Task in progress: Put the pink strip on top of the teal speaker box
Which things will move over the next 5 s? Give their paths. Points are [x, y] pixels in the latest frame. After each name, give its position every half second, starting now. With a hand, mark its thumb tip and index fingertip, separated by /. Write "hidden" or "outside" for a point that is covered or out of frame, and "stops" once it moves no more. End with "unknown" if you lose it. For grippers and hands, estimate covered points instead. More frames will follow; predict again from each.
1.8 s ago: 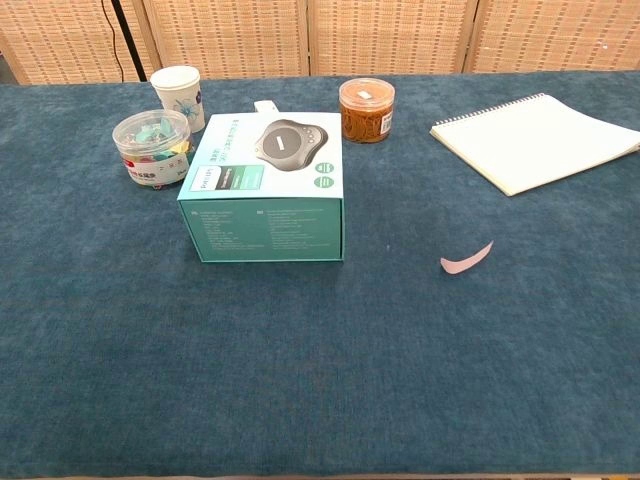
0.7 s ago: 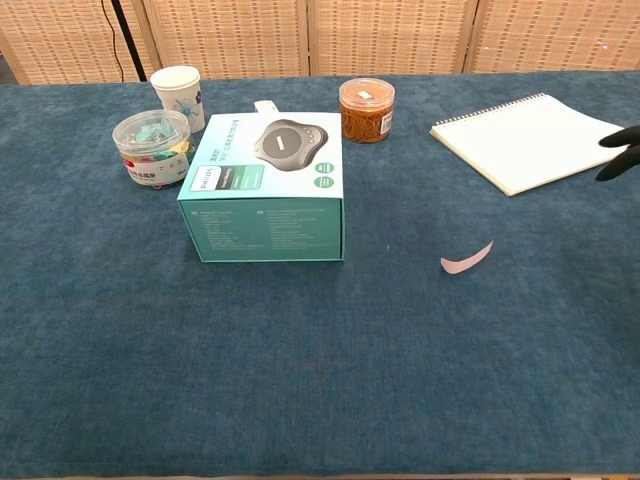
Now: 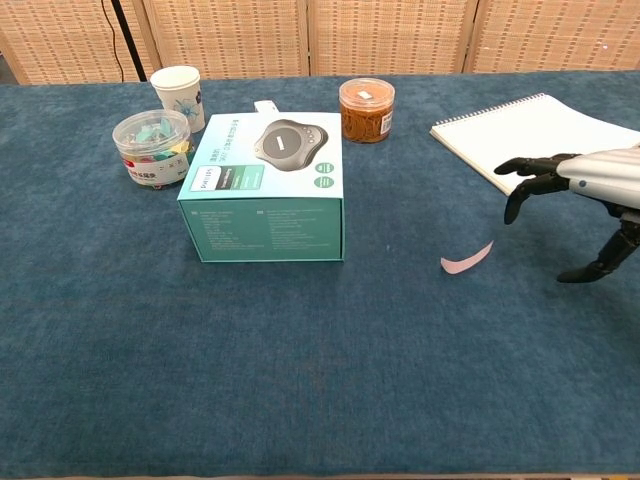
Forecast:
pink paper strip: [466, 262] [466, 262] [466, 262] [474, 267] [475, 258] [479, 217] [481, 139] [405, 112] [344, 105] [309, 124] [286, 146]
right robot hand: [560, 278]/[508, 221] [517, 260]/[484, 230] [505, 268]/[485, 248] [501, 269]/[491, 258] [497, 260]/[491, 252] [501, 220]/[496, 211] [502, 144]/[498, 134] [429, 112]/[424, 102] [369, 100]/[363, 91] [334, 116]/[327, 109] [312, 127]/[305, 123]

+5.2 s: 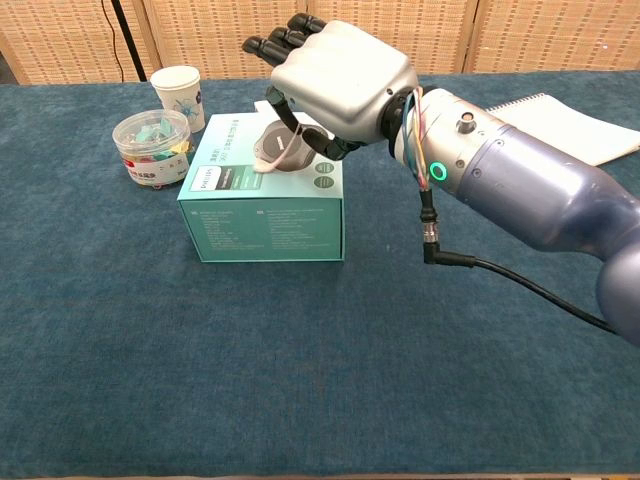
pink paper strip: [278, 157] [292, 164] [292, 165] [292, 165] [292, 165] [292, 165] [292, 165] [292, 165] [292, 165] [287, 163] [276, 161]
left robot hand: outside outside outside outside outside [112, 149]/[186, 58] [175, 170]/[232, 99] [234, 184]/[258, 124] [259, 197]/[265, 146] [265, 213]/[267, 165] [258, 216]/[259, 169]
right robot hand: [304, 132]/[298, 130] [313, 109]/[258, 71] [470, 64]/[466, 18] outside outside outside outside outside outside outside outside

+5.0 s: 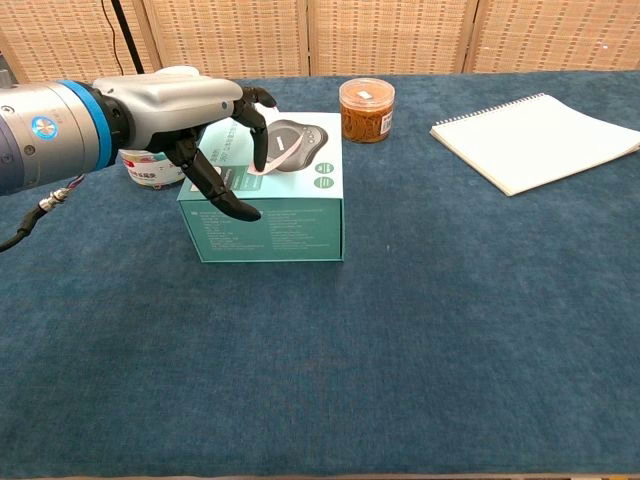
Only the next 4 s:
left robot hand: [258, 216]/[259, 169] [258, 213]/[256, 167] [255, 211]/[254, 166] [261, 216]/[261, 168] [257, 213]/[256, 166] [254, 216]/[255, 168] [247, 216]/[249, 169] [248, 222]/[250, 174] [169, 150]/[192, 43]

